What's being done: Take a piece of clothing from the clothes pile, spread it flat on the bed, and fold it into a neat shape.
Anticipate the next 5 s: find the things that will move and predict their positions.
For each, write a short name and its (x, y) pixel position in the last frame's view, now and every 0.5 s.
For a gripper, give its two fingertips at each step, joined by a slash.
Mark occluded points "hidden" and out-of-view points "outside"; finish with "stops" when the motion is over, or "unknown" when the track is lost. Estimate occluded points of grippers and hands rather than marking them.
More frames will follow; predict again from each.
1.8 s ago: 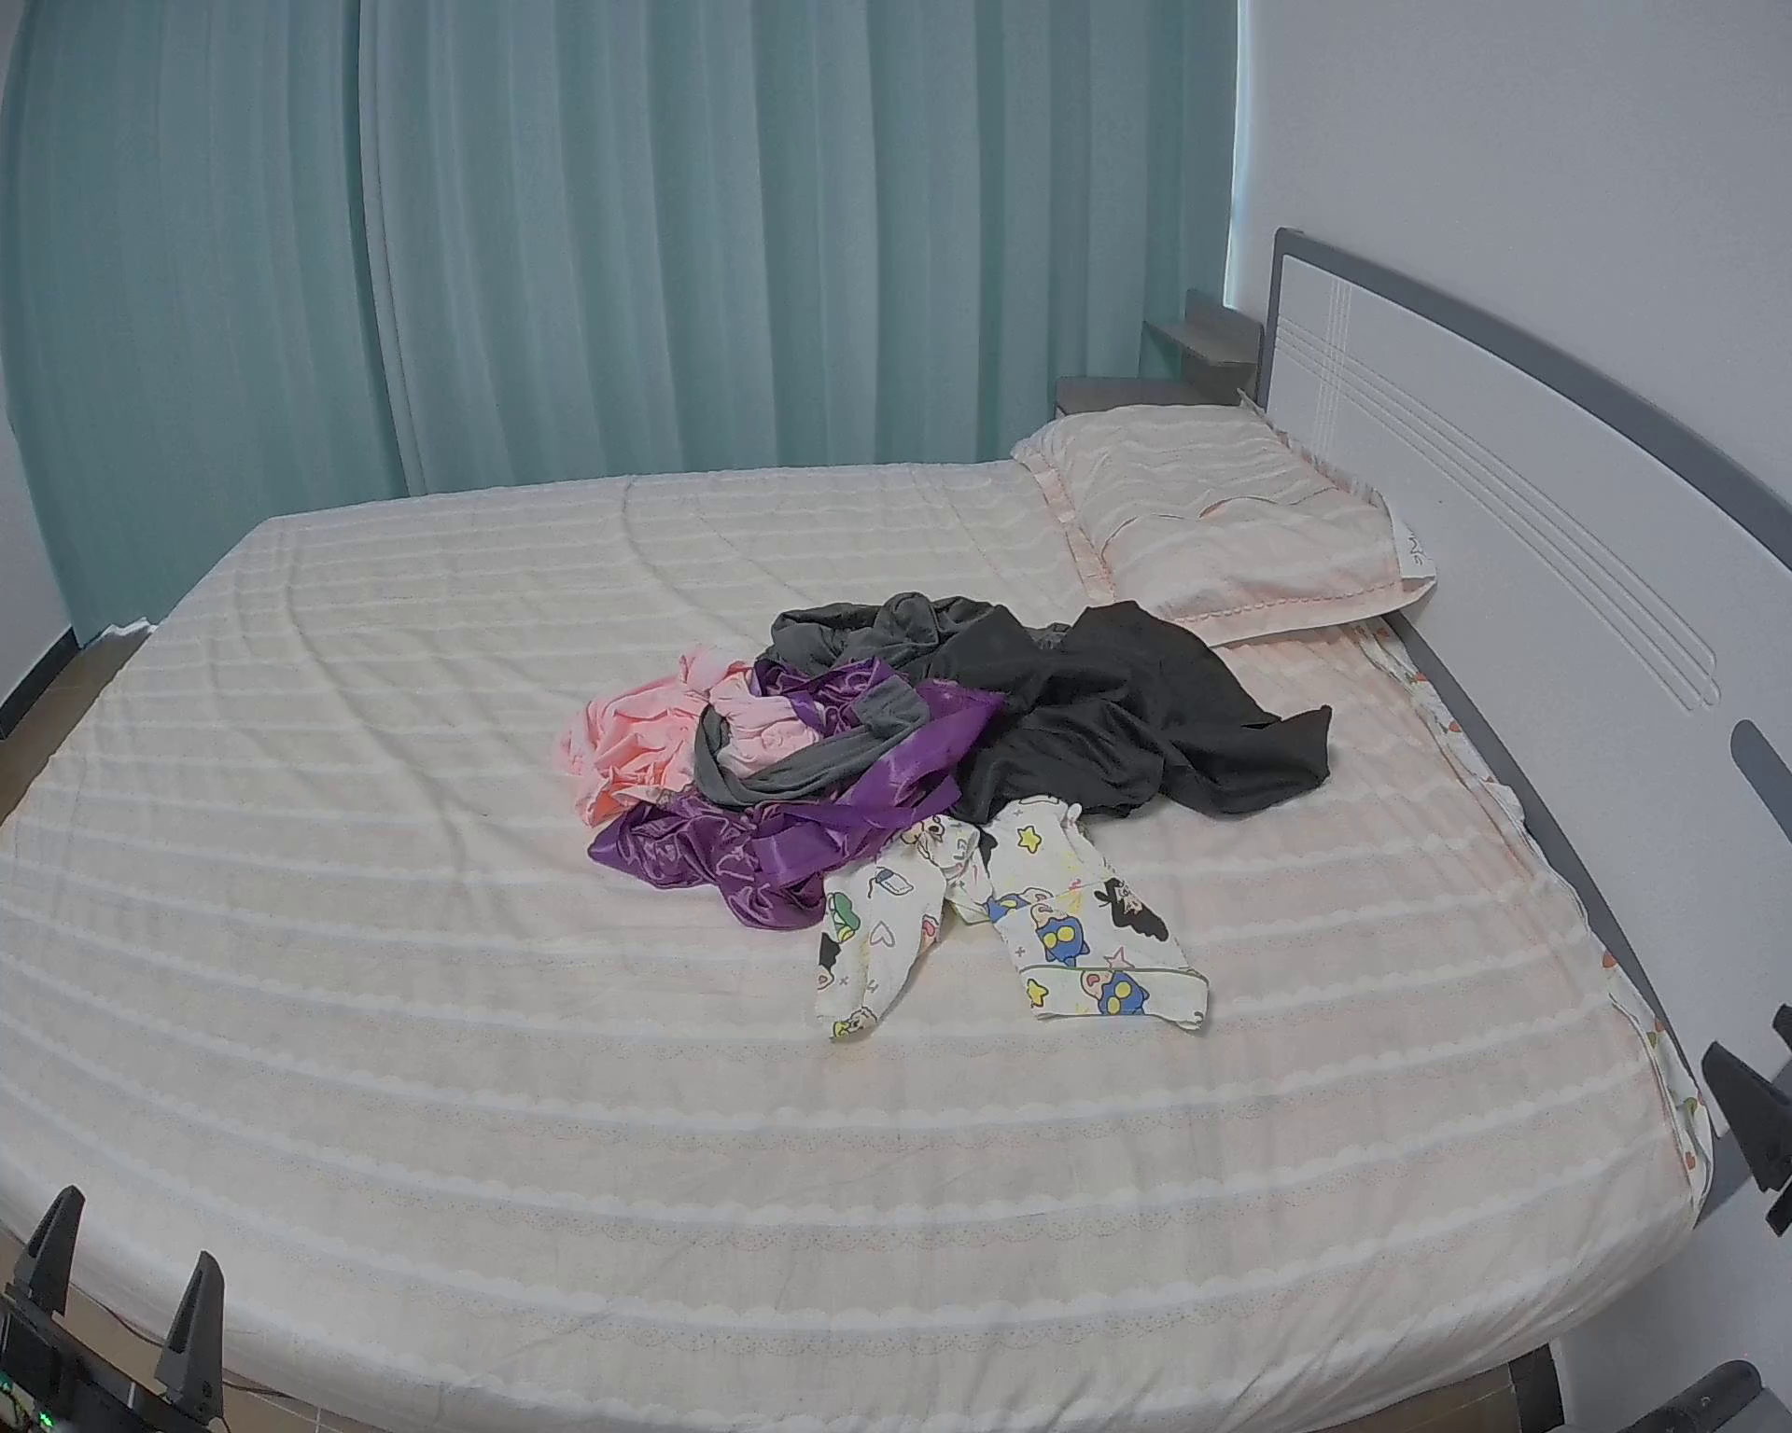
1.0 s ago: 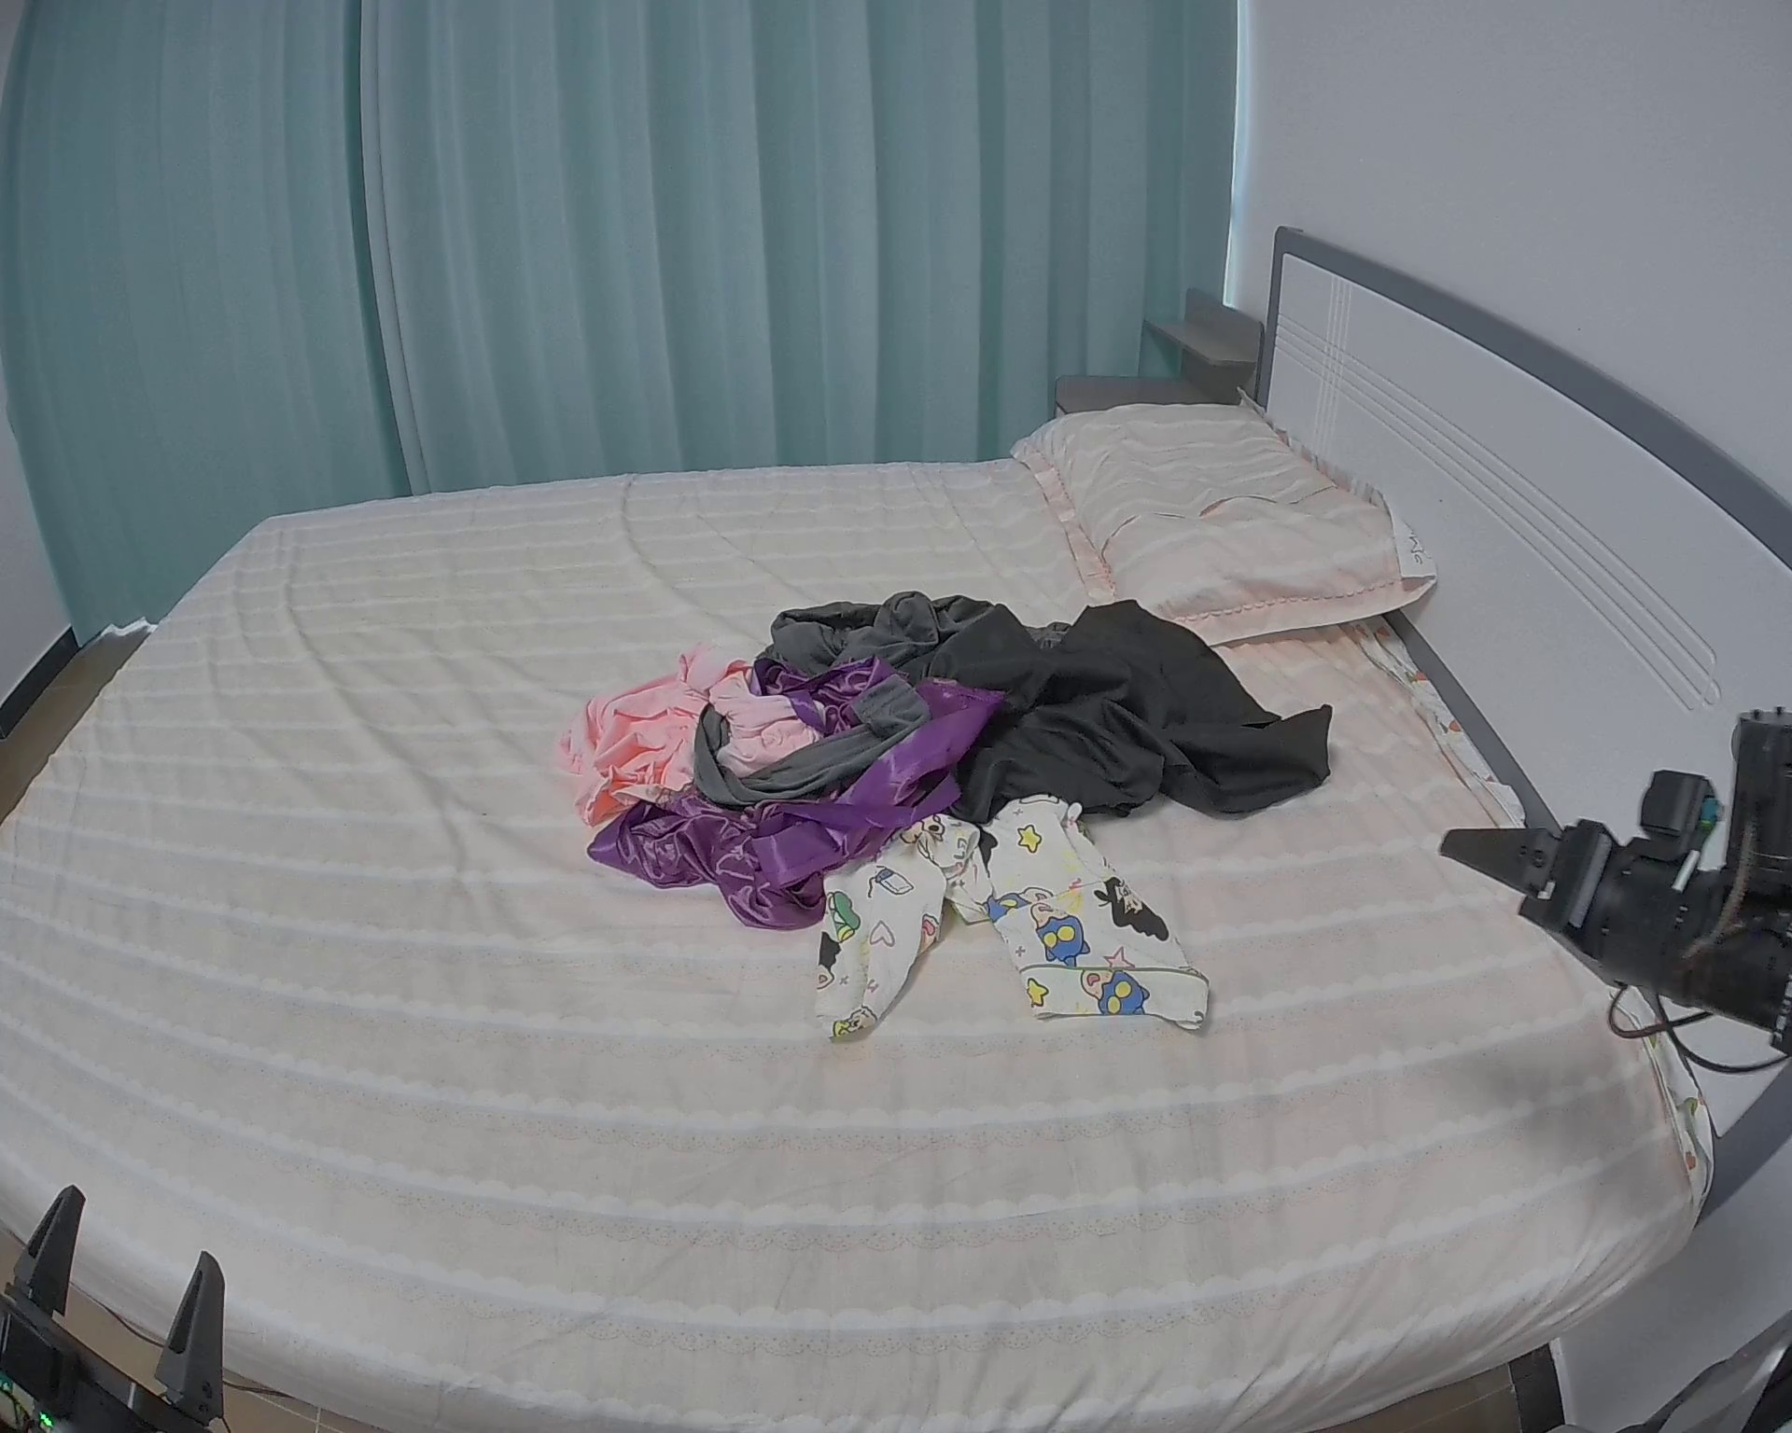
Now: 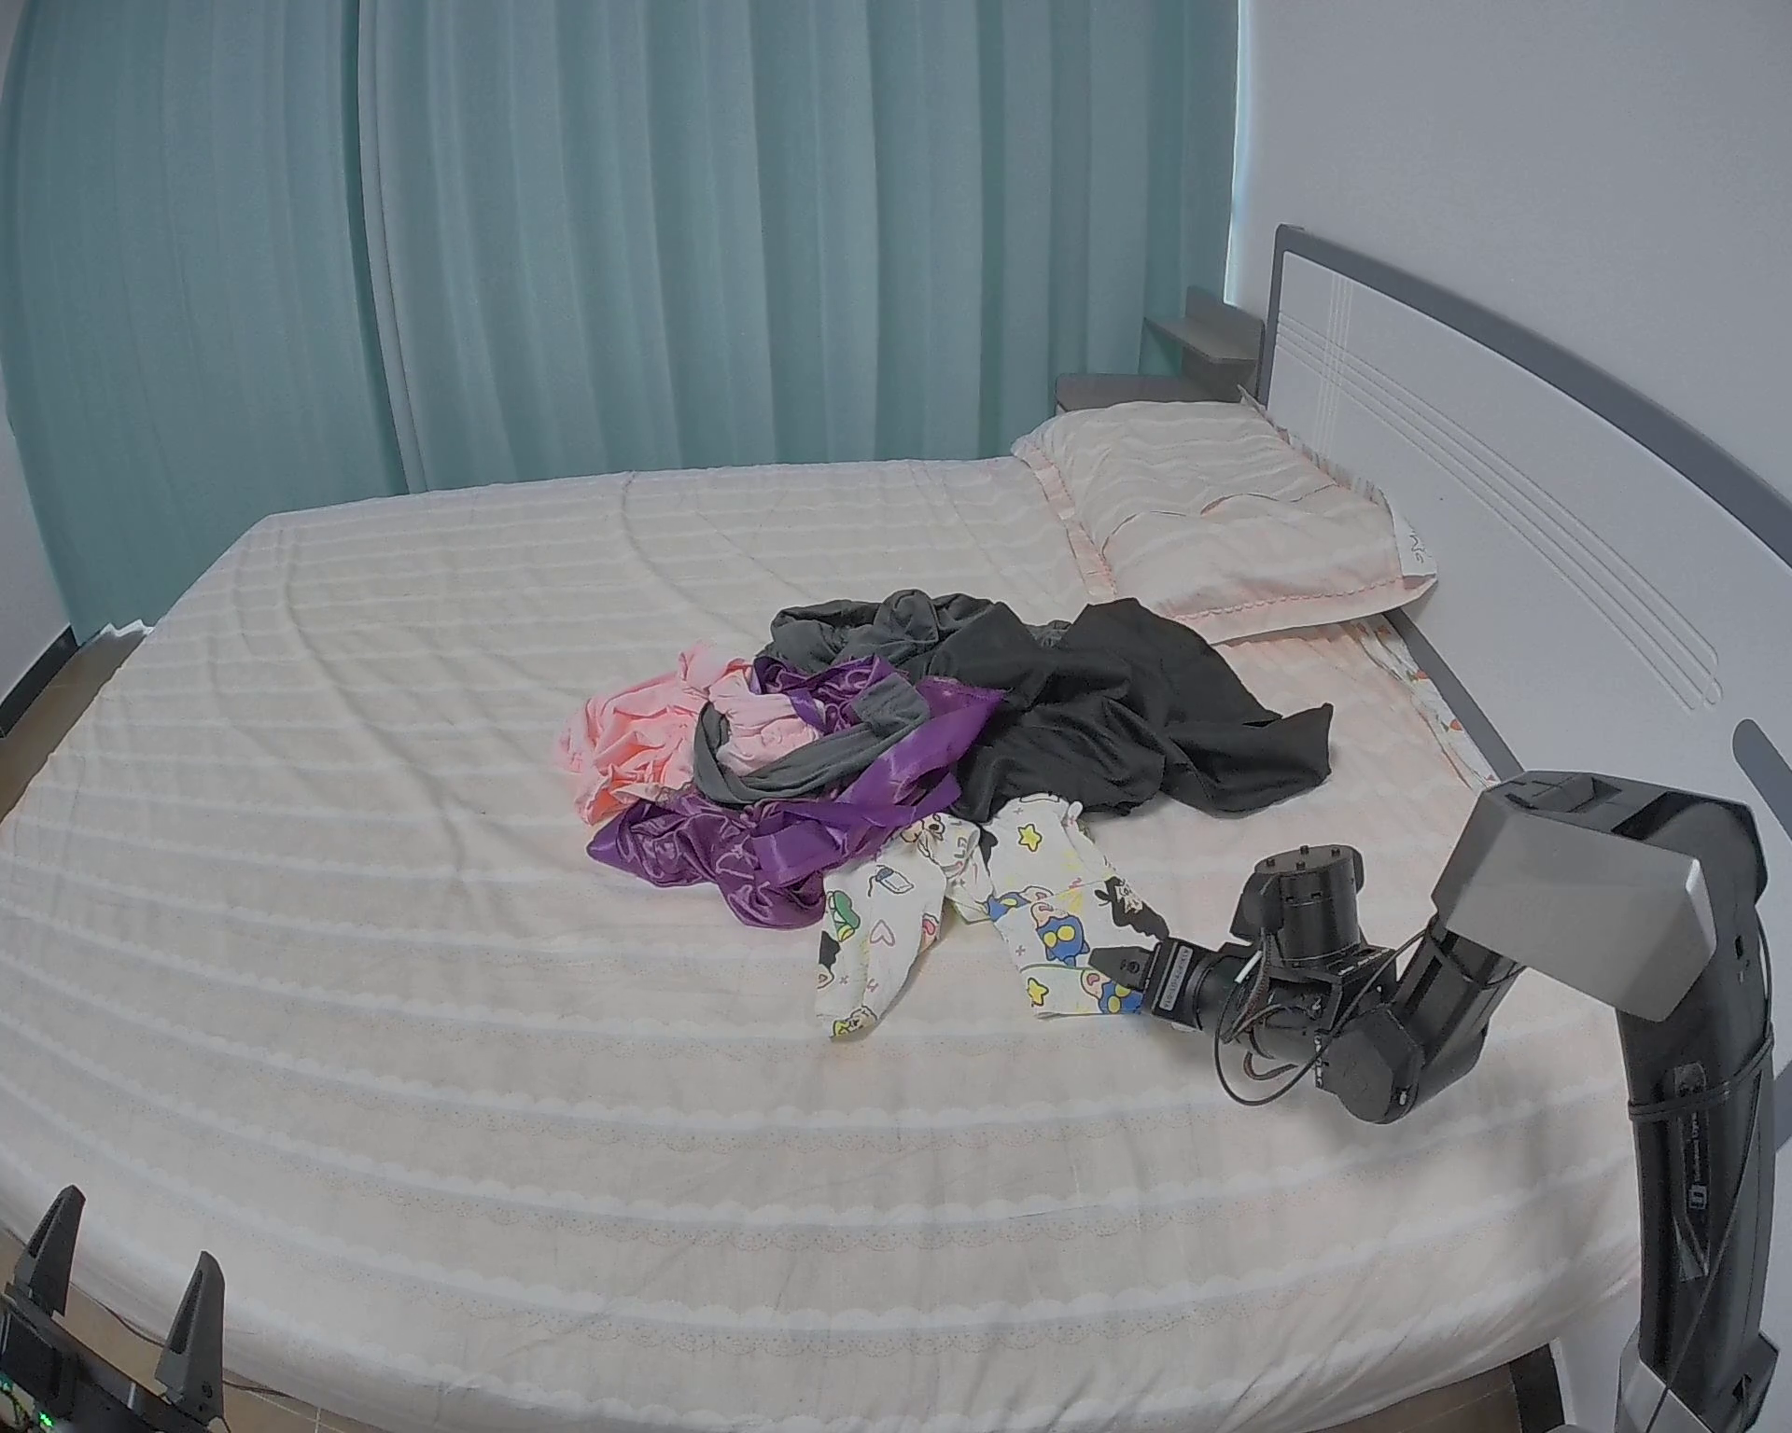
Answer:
white cartoon-print pajama shirt: (1002, 907) (1002, 907) (1001, 906) (994, 904) (1017, 920) (1046, 967) (1070, 1007) (1074, 991) (1090, 960) (1106, 919) (1115, 889)
robot's left gripper: (80, 1192)/(206, 1256) (80, 1192)/(206, 1256) (79, 1192)/(206, 1256) (79, 1192)/(206, 1256) (79, 1192)/(206, 1256) (82, 1192)/(209, 1258) (41, 1092)/(153, 1194) (237, 940)/(357, 1026) (595, 964)/(747, 1006) (778, 1010)/(925, 1019) (835, 1012)/(976, 1007)
robot's right gripper: (1100, 956)/(1194, 989) (1143, 939)/(1238, 963) (1089, 946)/(1185, 965) (1090, 962)/(1095, 963) (1140, 983)/(1144, 985) (1199, 1001)/(1203, 1001) (1281, 951)/(1281, 950) (1283, 910)/(1282, 910) (1290, 840)/(1290, 842) (1320, 704)/(1319, 707) (1300, 636)/(1298, 641)

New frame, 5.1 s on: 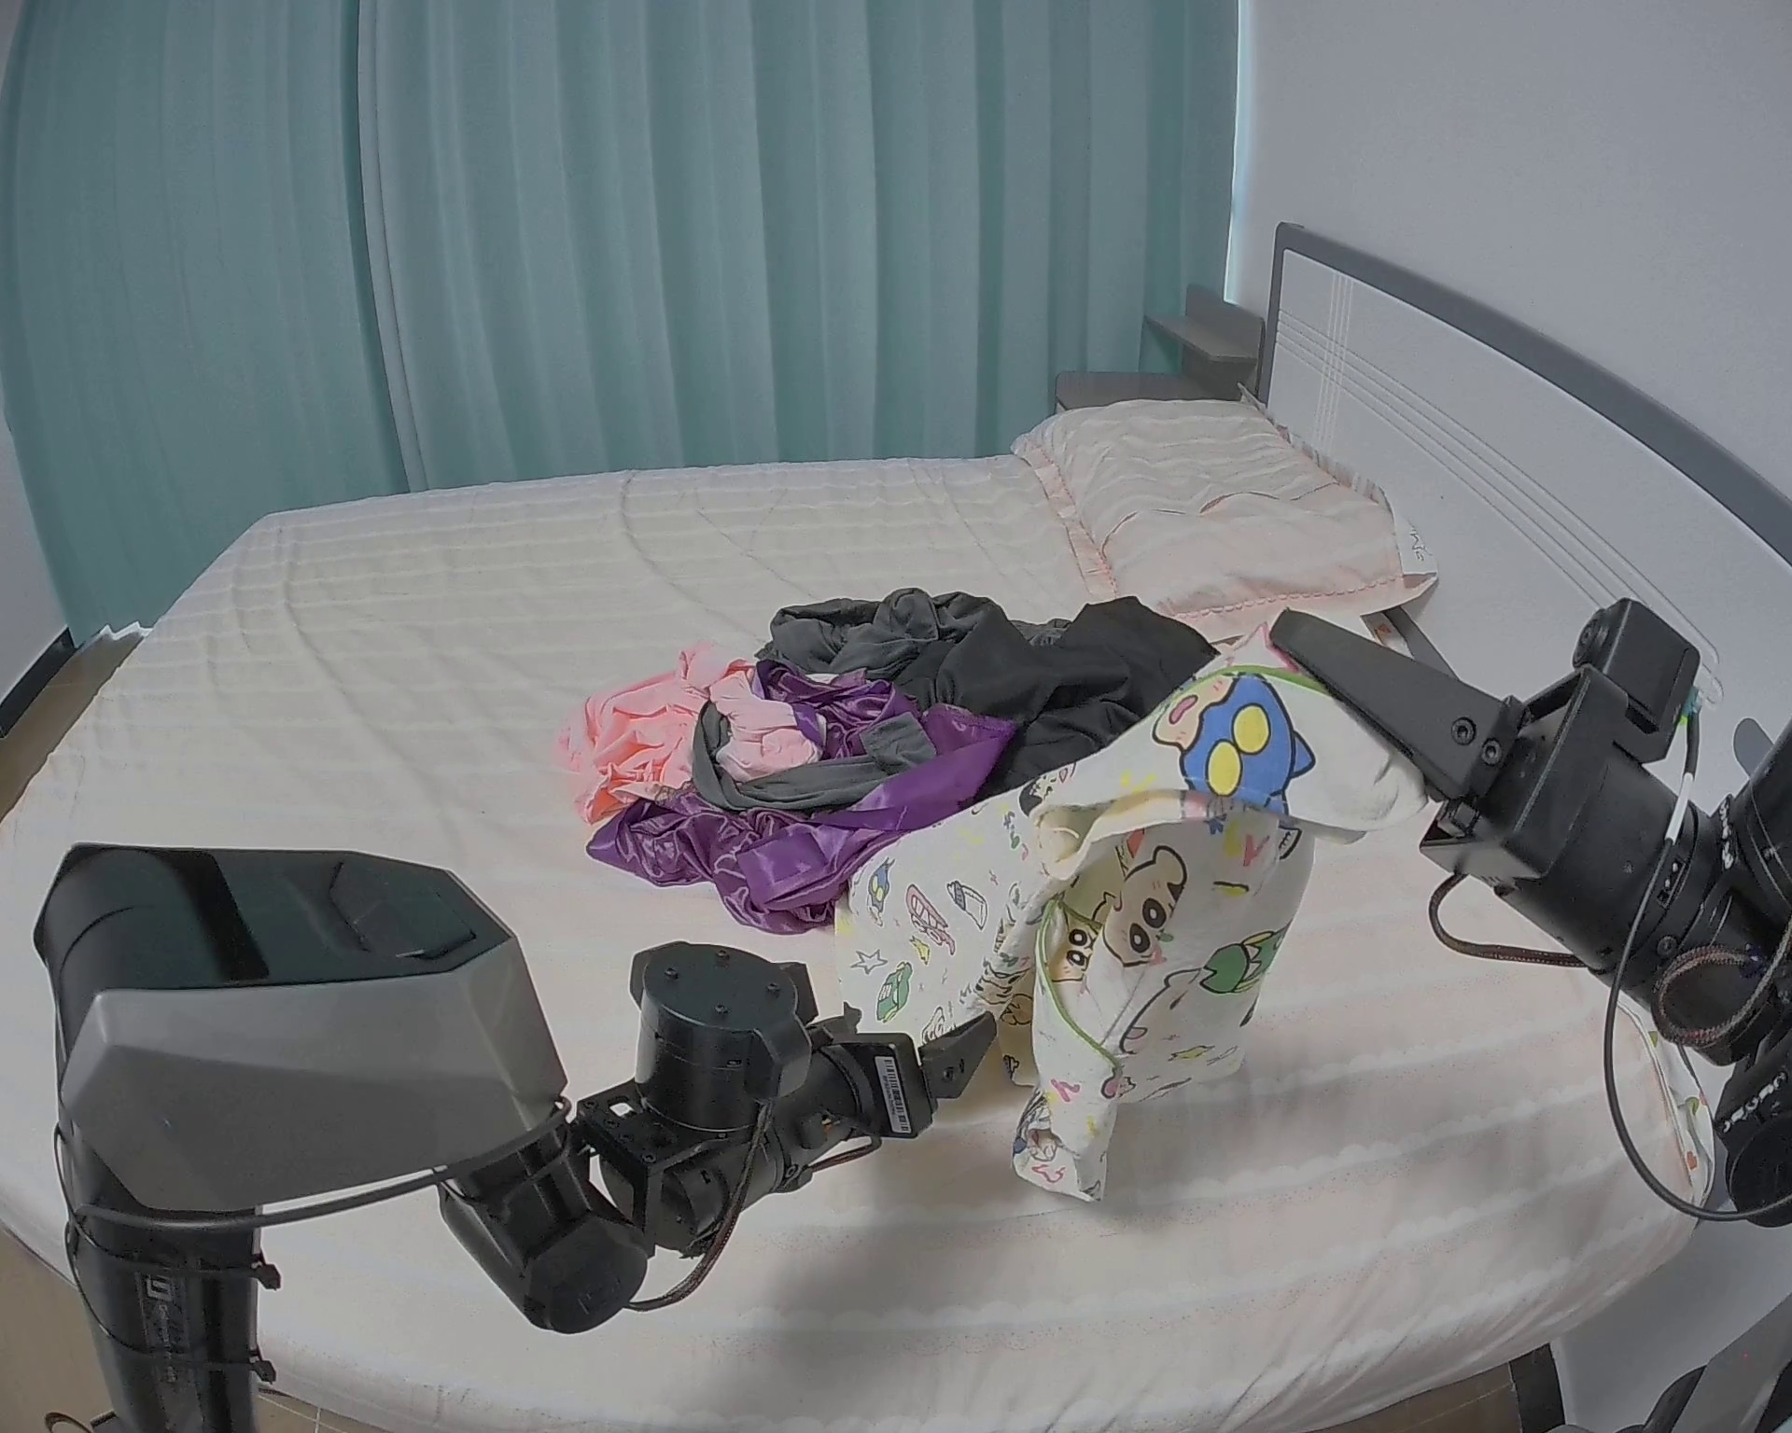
white cartoon-print pajama shirt: (1117, 884) (1114, 868) (1130, 888) (1141, 956) (1084, 894) (1076, 972) (1067, 1006) (1052, 1002) (1045, 983) (1055, 979) (1068, 984)
robot's left gripper: (841, 1021)/(980, 1017) (877, 991)/(1008, 982) (896, 1011)/(930, 1009) (840, 967)/(844, 966) (707, 705)/(712, 702) (675, 777)/(680, 774) (712, 877)/(717, 875) (714, 891)/(719, 888) (698, 891)/(702, 888) (688, 894)/(693, 891) (679, 887)/(683, 884)
robot's right gripper: (1286, 624)/(1285, 629) (1267, 546)/(1267, 552) (1279, 530)/(1278, 536) (1349, 661)/(1350, 666) (1410, 568)/(1411, 575) (1361, 741)/(1362, 747) (1300, 804)/(1302, 810) (1295, 815)/(1297, 821) (1297, 813)/(1298, 819) (1306, 800)/(1307, 805) (1313, 790)/(1314, 796)

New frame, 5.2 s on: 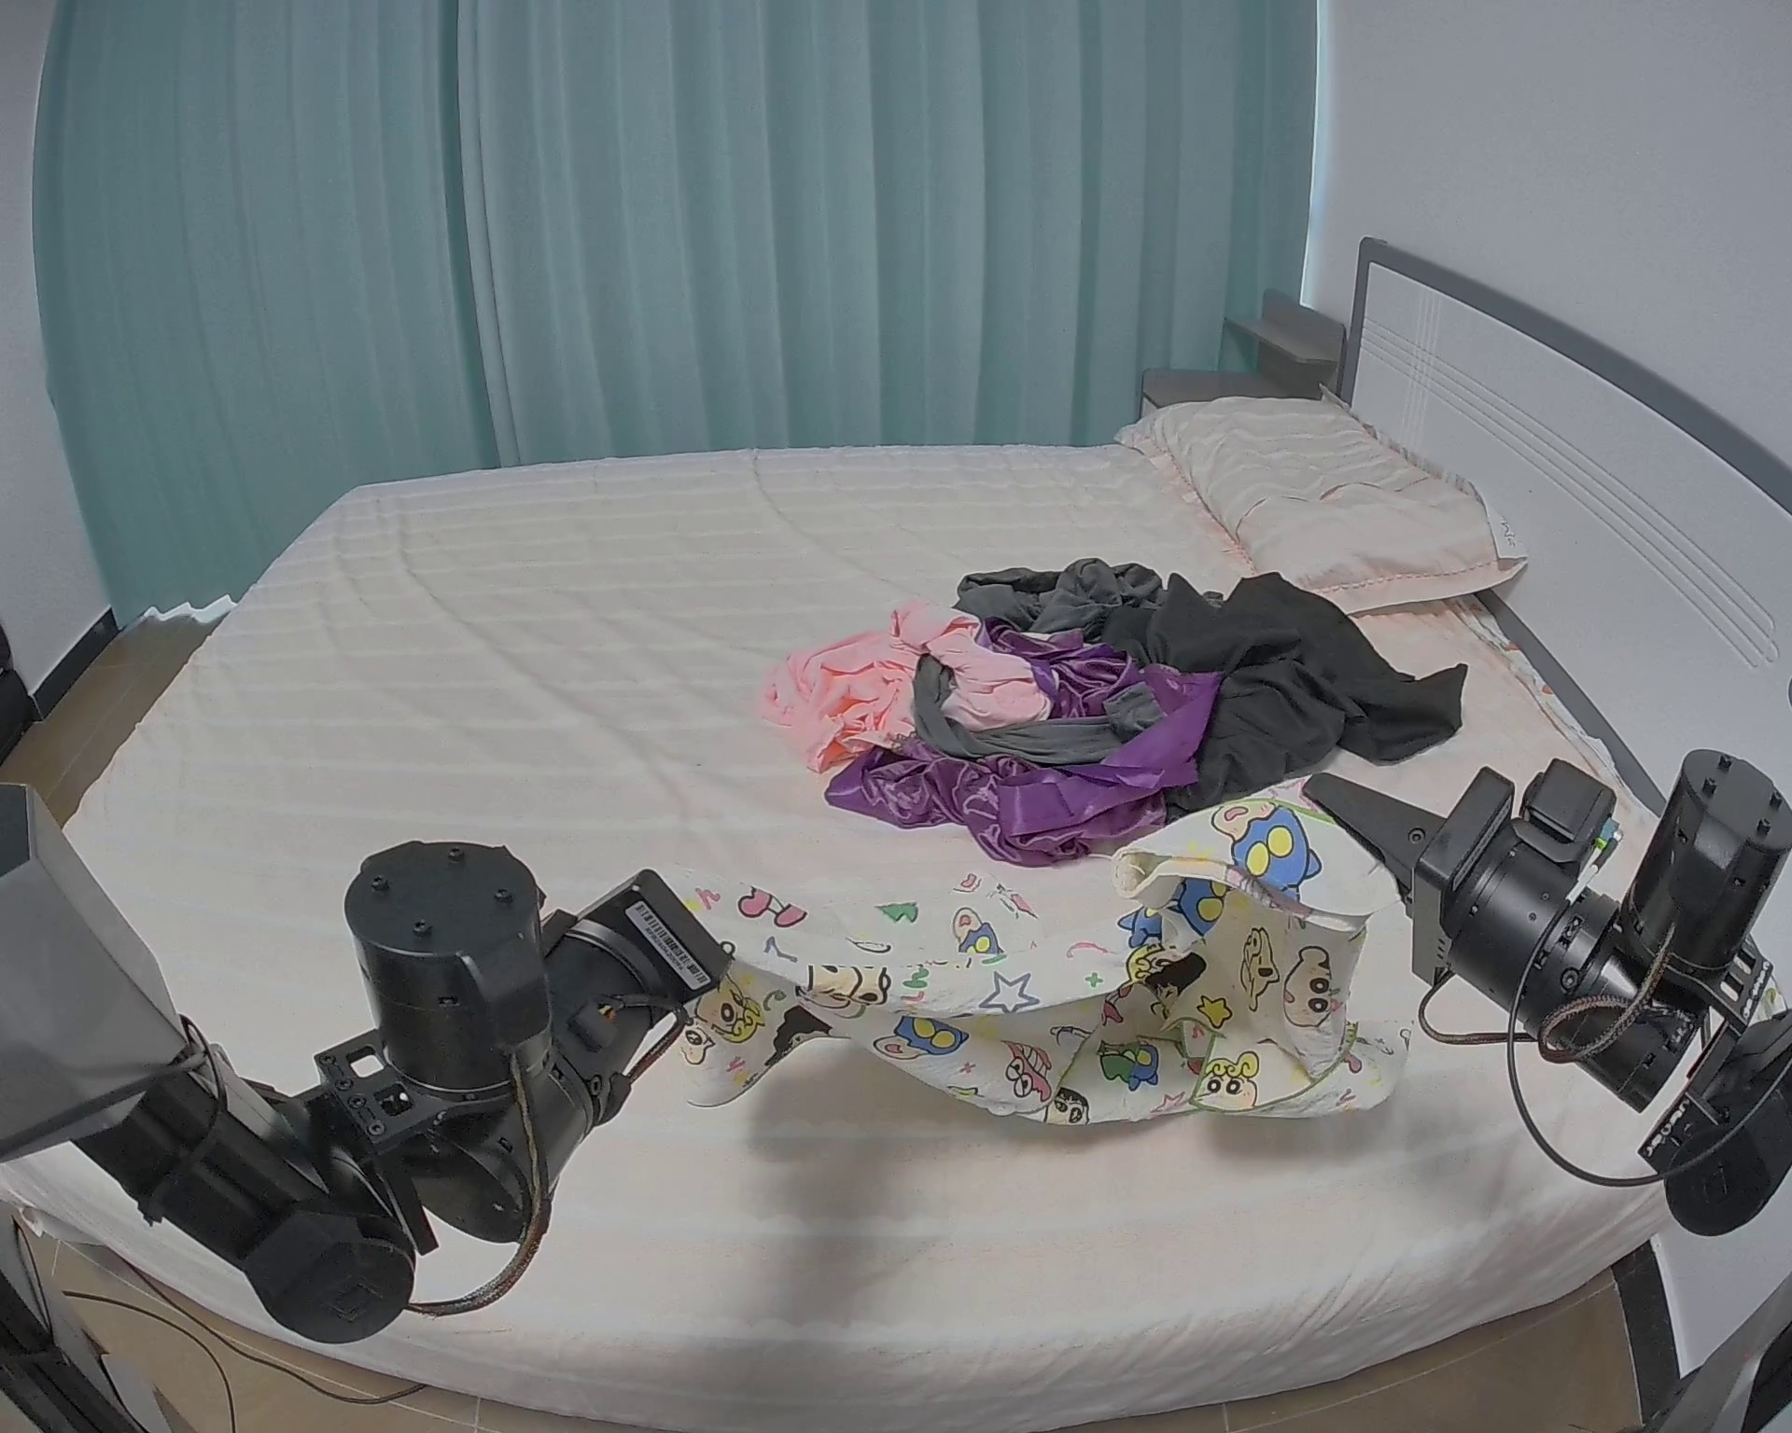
white cartoon-print pajama shirt: (1075, 988) (1098, 994) (1102, 1000) (1106, 1005) (1109, 1005) (1111, 1005) (1114, 1003) (1124, 964) (1132, 926) (1122, 939) (1099, 958)
robot's left gripper: (667, 878)/(672, 875) (657, 869)/(661, 866) (657, 870)/(661, 867) (657, 870)/(661, 867) (655, 866)/(659, 863) (651, 865)/(655, 862) (638, 865)/(642, 861) (617, 855)/(622, 852) (529, 742)/(533, 738) (447, 677)/(452, 673) (553, 699)/(558, 695)
robot's right gripper: (1315, 786)/(1317, 792) (1321, 777)/(1322, 783) (1321, 774)/(1322, 781) (1322, 773)/(1323, 779) (1324, 770)/(1325, 776) (1337, 759)/(1338, 765) (1384, 752)/(1384, 758) (1503, 719)/(1502, 725) (1775, 590)/(1769, 596) outside (1547, 443)/(1547, 450)

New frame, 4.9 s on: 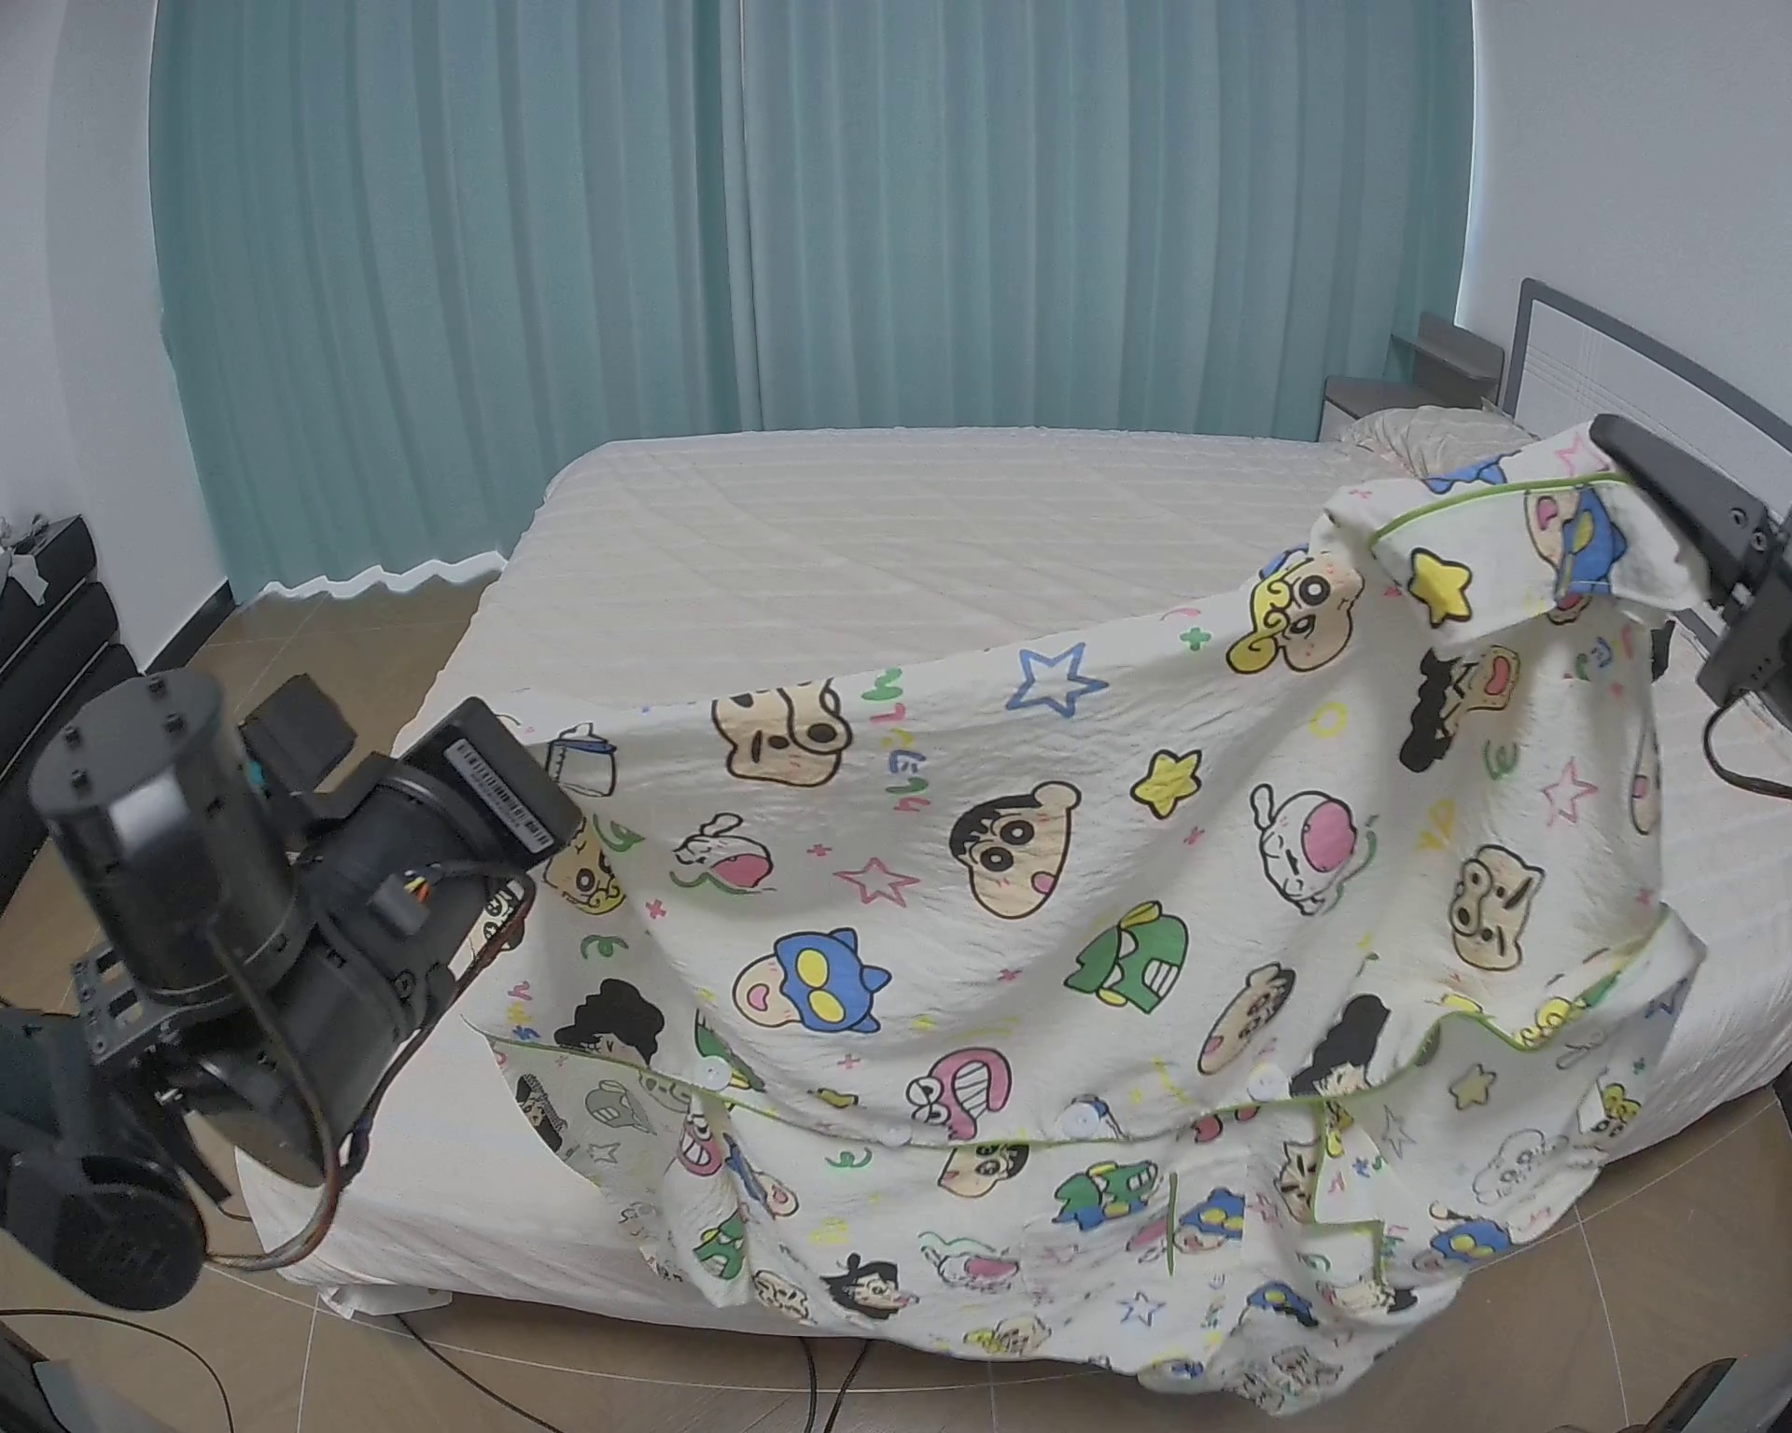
white cartoon-print pajama shirt: (1114, 954) (1036, 971) (1022, 1033) (1010, 1082) (1004, 1100) (1001, 1113) (999, 1126) stops
robot's left gripper: (528, 705)/(533, 701) (635, 690)/(640, 687) (695, 760)/(699, 757) (698, 816)/(702, 814) (698, 836)/(702, 834) (631, 874)/(723, 806) (559, 853)/(643, 779) (537, 833)/(623, 750) (544, 922)/(622, 813) (582, 952)/(656, 830) (579, 965)/(654, 845)
robot's right gripper: (1596, 427)/(1594, 435) (1431, 523)/(1433, 528) (1339, 614)/(1341, 619) (1302, 691)/(1304, 696) (1284, 724)/(1287, 728) (1253, 675)/(1288, 770) (1258, 699)/(1291, 800) (1269, 761)/(1322, 849) (1202, 816)/(1265, 899) (1169, 855)/(1235, 933) (1177, 744)/(1235, 825)

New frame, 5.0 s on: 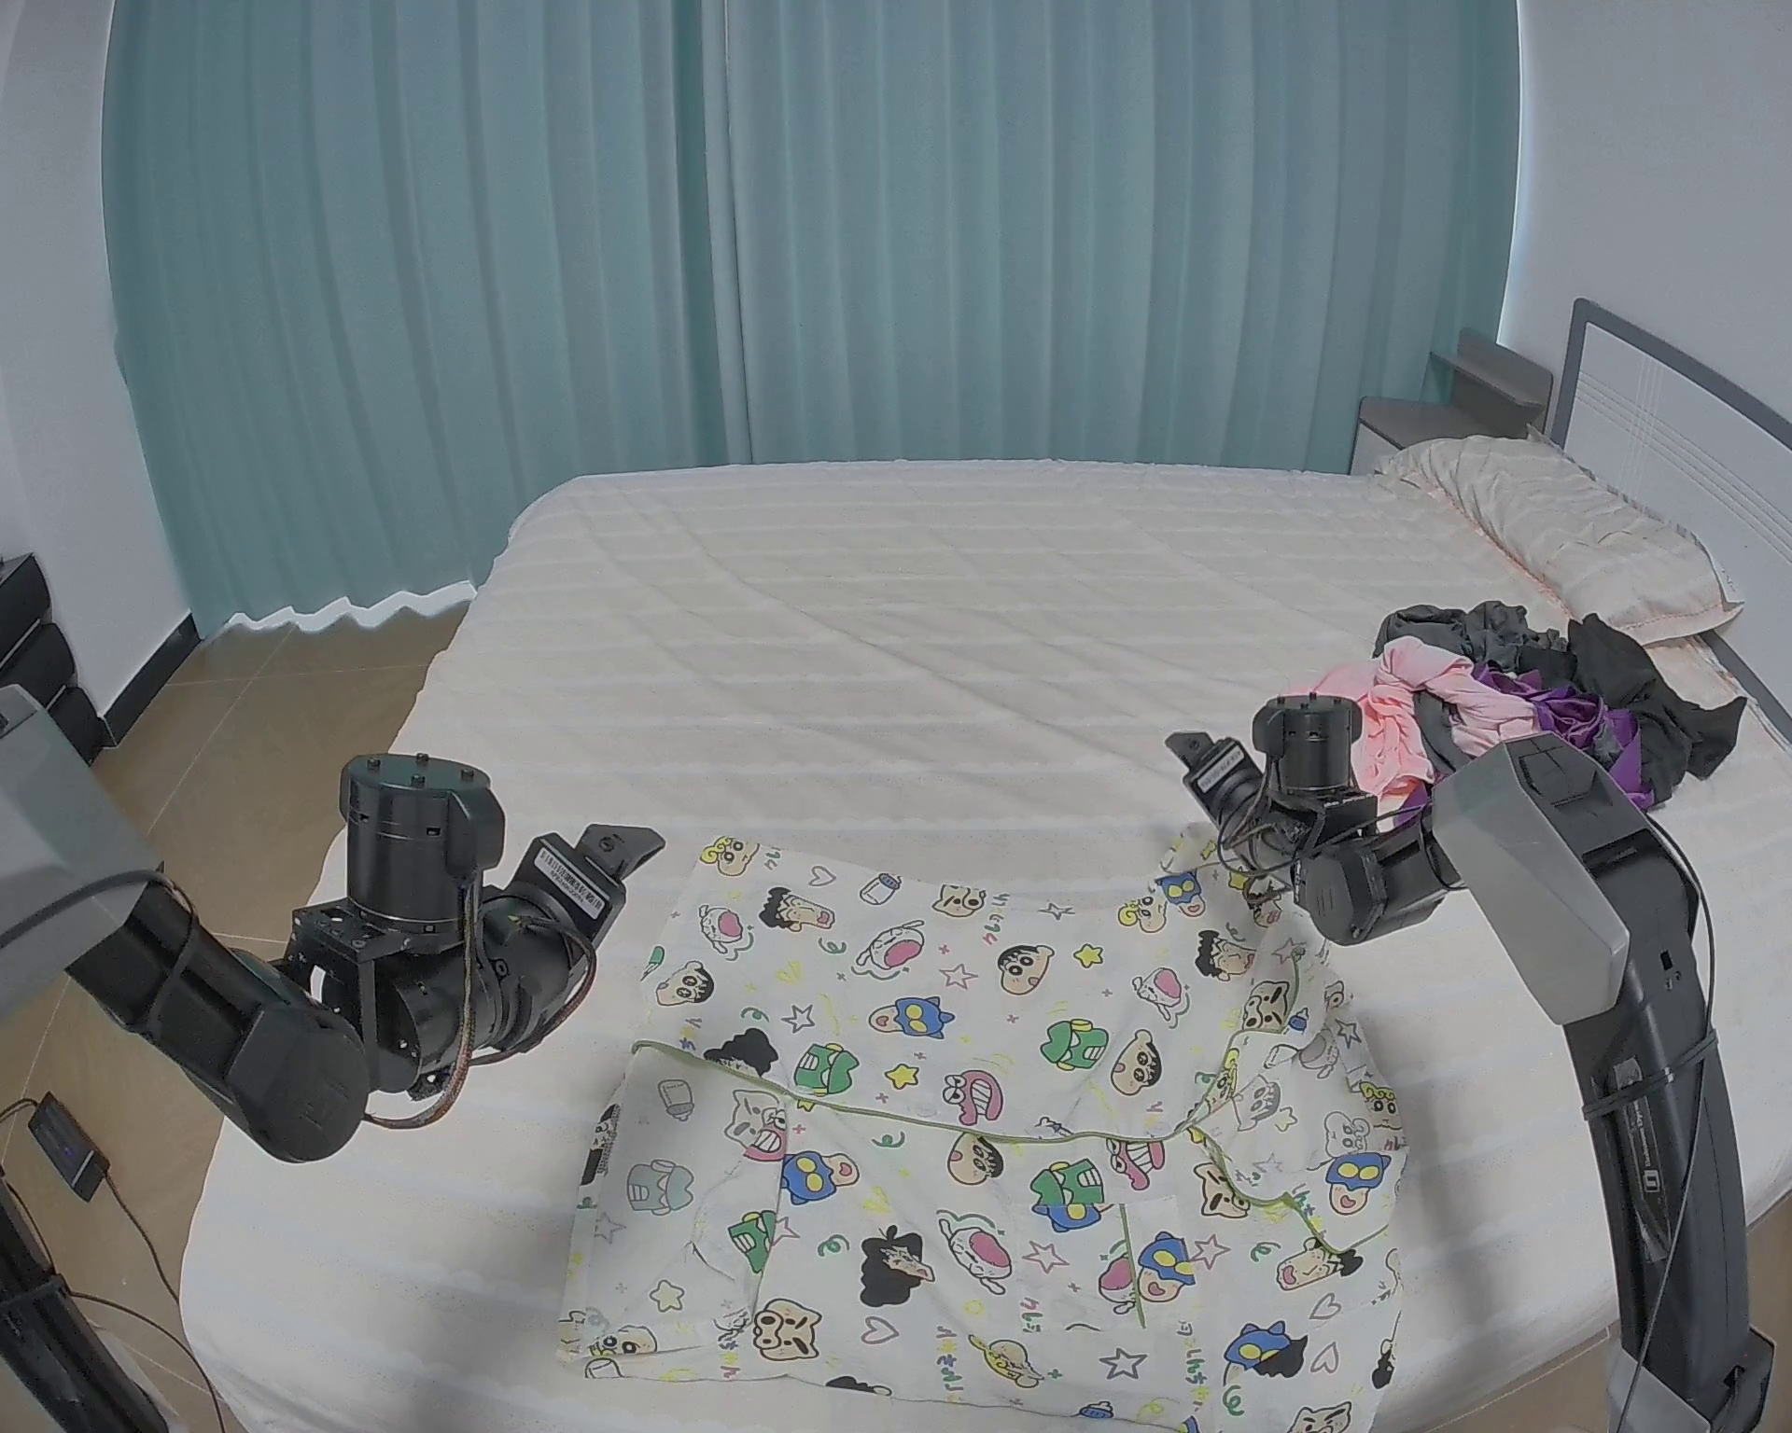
white cartoon-print pajama shirt: (1000, 1134) (1000, 1131) (1000, 1131) (1000, 1131) (1000, 1131) (1000, 1131) (1000, 1131) (1001, 1131) (1006, 1131) (1011, 1131) (1039, 1119)
robot's left gripper: (579, 965)/(654, 845) (579, 981)/(652, 862) (600, 1006)/(667, 884) (609, 1021)/(673, 897) (609, 1025)/(672, 901) (609, 1028)/(672, 905) (612, 1029)/(674, 906) (615, 1037)/(678, 915) stops
robot's right gripper: (1177, 744)/(1235, 825) (1210, 716)/(1265, 797) (1294, 809)/(1357, 884) (1270, 937)/(1341, 1002) (1214, 952)/(1288, 1013) (1201, 917)/(1275, 981) (1292, 929)/(1369, 985) (1340, 1070)/(1426, 1081) (1318, 1087)/(1388, 1096) (1375, 1073)/(1379, 1074) (1443, 1042)/(1447, 1044)

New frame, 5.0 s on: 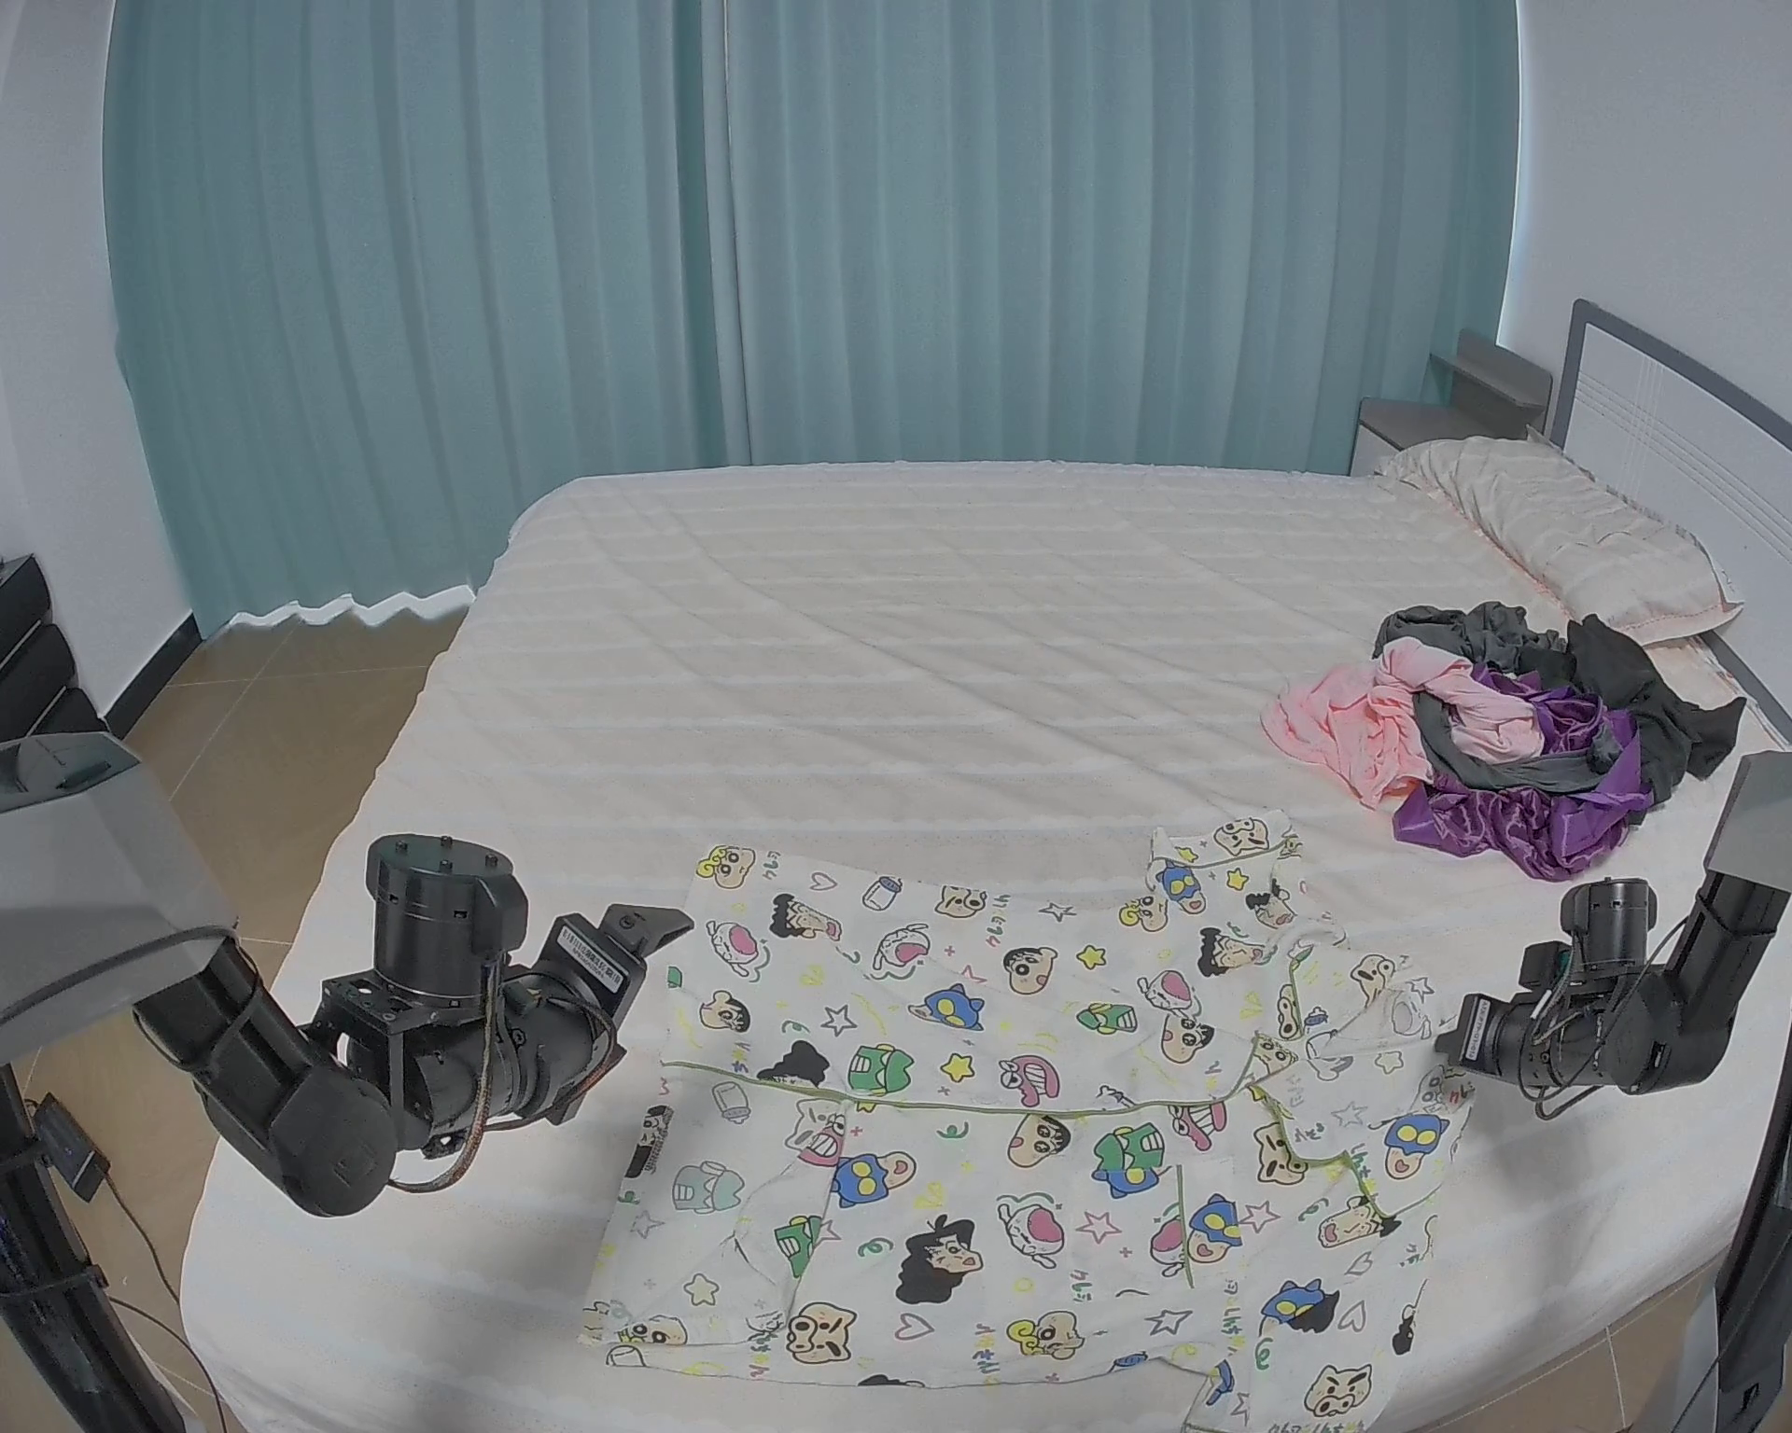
white cartoon-print pajama shirt: (1039, 1119) (1042, 1122) (1042, 1122) (1042, 1122) (1042, 1122) (1041, 1122) (1039, 1122) (1039, 1122) (1039, 1122) (1039, 1122) (1036, 1083)
robot's left gripper: (620, 1044)/(683, 924) (657, 1110)/(731, 999) (717, 1251)/(833, 1174) (728, 1267)/(853, 1202) (744, 1257)/(857, 1209) (743, 1190)/(748, 1187) (697, 1075)/(702, 1072) (673, 1095)/(678, 1092) (599, 1108)/(682, 1047) (602, 1149)/(695, 1070) (596, 1187)/(700, 1120)
robot's right gripper: (1443, 1042)/(1447, 1044) (1416, 1010)/(1494, 1041) (1408, 981)/(1471, 1051) (1381, 998)/(1437, 1073) (1378, 1002)/(1435, 1076) (1378, 1005)/(1434, 1079) (1376, 1007)/(1433, 1081) (1376, 1011)/(1433, 1085) (1374, 1023)/(1435, 1093) (1373, 1041)/(1439, 1104) (1367, 1060)/(1437, 1119)

